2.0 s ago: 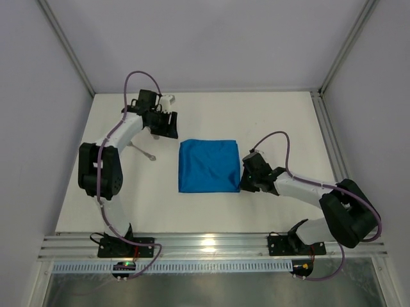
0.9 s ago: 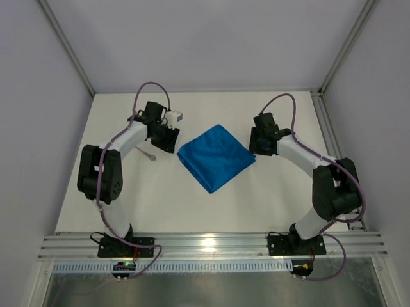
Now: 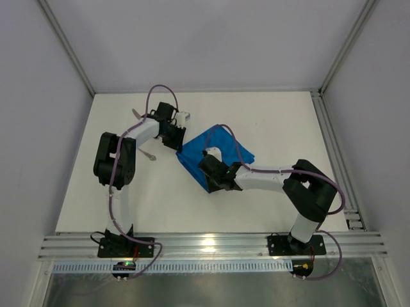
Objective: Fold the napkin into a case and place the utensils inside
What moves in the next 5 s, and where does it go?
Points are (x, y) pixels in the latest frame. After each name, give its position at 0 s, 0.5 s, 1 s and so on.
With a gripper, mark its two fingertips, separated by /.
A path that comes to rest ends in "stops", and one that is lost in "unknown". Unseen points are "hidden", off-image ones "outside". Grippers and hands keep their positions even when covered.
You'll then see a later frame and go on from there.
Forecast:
blue cloth napkin: (215, 158) (214, 160) (210, 163) (206, 165) (202, 171) (198, 170) (195, 170) stops
robot's left gripper: (179, 150)/(182, 151) (179, 152)/(179, 152) (176, 153)/(176, 153) (173, 160)/(173, 160) (169, 177)/(169, 177) (158, 179)/(163, 184) (167, 185)/(166, 202) (167, 186)/(165, 196) (167, 190)/(167, 190) stops
robot's right gripper: (209, 186)/(213, 185) (208, 186)/(208, 186) (201, 193)/(208, 190) (237, 168)/(248, 172) (235, 162)/(241, 165) (228, 152)/(228, 152) (220, 148)/(220, 148) (219, 149)/(219, 149) (219, 151)/(225, 153) (220, 170)/(229, 164) (220, 180)/(230, 178)

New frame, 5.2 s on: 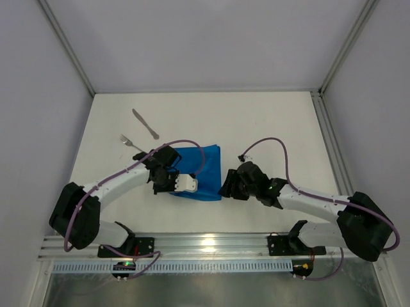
blue cloth napkin: (194, 173) (194, 173) (193, 173) (192, 175) (192, 175) (192, 175) (192, 175) (191, 176) (190, 179) (191, 186) (191, 187)
robot's left gripper: (166, 191)/(166, 191) (167, 192)/(167, 192) (165, 194)/(165, 194) (163, 195)/(163, 195) (164, 194)/(164, 194) (164, 194)/(164, 194) (165, 194)/(165, 194) (164, 194)/(164, 194) (163, 195)/(163, 195) (162, 198)/(160, 208) (163, 196)/(161, 211)
robot's right gripper: (219, 192)/(228, 194) (215, 197)/(221, 199) (218, 198)/(218, 198) (218, 193)/(227, 192) (201, 212)/(209, 196) (187, 210)/(194, 192) (185, 208)/(191, 192) (196, 200)/(199, 193) (202, 201)/(202, 201) (203, 210)/(203, 210) (206, 211)/(206, 211)

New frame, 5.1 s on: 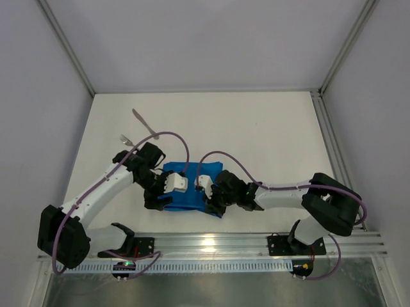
blue cloth napkin: (192, 187) (190, 185) (188, 184) (189, 184) (189, 184) (188, 184) (187, 185) (189, 191) (188, 193) (187, 195) (186, 199)
robot's left gripper: (164, 194)/(163, 210) (169, 190)/(171, 211) (168, 191)/(169, 200) (167, 197)/(167, 197) (167, 199)/(167, 199) (167, 198)/(167, 198) (165, 201)/(165, 201) (161, 201)/(161, 211) (164, 200)/(165, 203) (163, 206)/(163, 206) (165, 201)/(165, 201)
robot's right gripper: (205, 211)/(205, 211) (201, 206)/(201, 206) (200, 206)/(200, 206) (201, 206)/(202, 203) (208, 214)/(213, 204) (205, 217)/(211, 204) (208, 205)/(208, 205) (206, 217)/(206, 217) (207, 215)/(207, 215) (206, 219)/(206, 219) (208, 213)/(211, 207)

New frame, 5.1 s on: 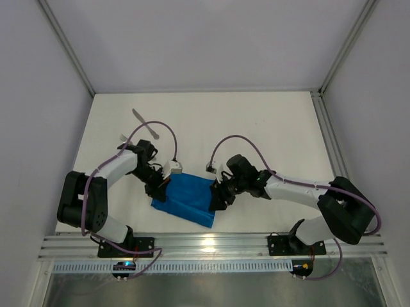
blue cloth napkin: (186, 199) (188, 195) (188, 189) (188, 188) (188, 187) (187, 187) (185, 187) (185, 186) stops
robot's left gripper: (165, 201)/(165, 201) (165, 197)/(165, 197) (167, 187)/(167, 187) (166, 185)/(166, 185) (166, 185)/(166, 185) (166, 185)/(166, 185) (161, 183)/(163, 186) (155, 180)/(155, 180) (151, 173)/(154, 178) (154, 186)/(155, 186) (151, 185)/(154, 189)
robot's right gripper: (209, 209)/(213, 203) (207, 190)/(207, 190) (207, 189)/(207, 189) (206, 185)/(210, 182) (201, 189)/(209, 183) (203, 196)/(205, 194) (207, 196)/(207, 196) (207, 195)/(207, 195) (206, 194)/(206, 194) stops

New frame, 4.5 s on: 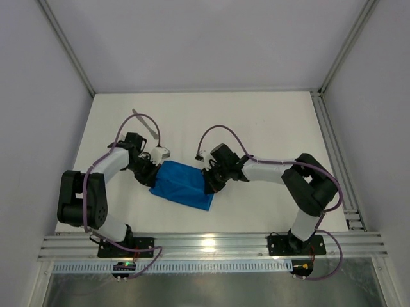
robot's left gripper: (154, 186)/(154, 186) (151, 183)/(154, 187) (157, 171)/(161, 175) (159, 176)/(161, 177) (161, 167)/(164, 171) (167, 179)/(169, 183) (167, 179)/(169, 181) (168, 179)/(170, 181) (164, 162)/(169, 166) (159, 161)/(167, 164) (167, 165)/(170, 166)
robot's right gripper: (205, 193)/(205, 193) (205, 192)/(205, 192) (205, 192)/(205, 192) (204, 191)/(204, 191) (204, 191)/(204, 191) (203, 191)/(203, 191) (202, 176)/(206, 173) (194, 195)/(194, 195) (198, 196)/(198, 196) stops

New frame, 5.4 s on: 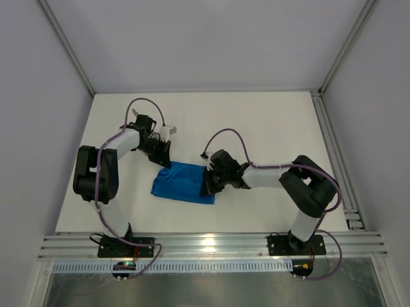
robot's left gripper: (171, 168)/(171, 168) (168, 180)/(168, 180) (170, 199)/(170, 199) (167, 204)/(167, 204) (166, 205)/(166, 205) (166, 206)/(166, 206) (166, 206)/(166, 206) (165, 205)/(166, 210) (166, 177)/(170, 189) (148, 181)/(158, 189) (154, 185)/(156, 187)
robot's right gripper: (201, 194)/(201, 194) (201, 189)/(201, 189) (199, 186)/(199, 186) (199, 185)/(199, 185) (207, 177)/(209, 178) (200, 171)/(208, 169) (204, 175)/(204, 175) (209, 180)/(209, 180) stops

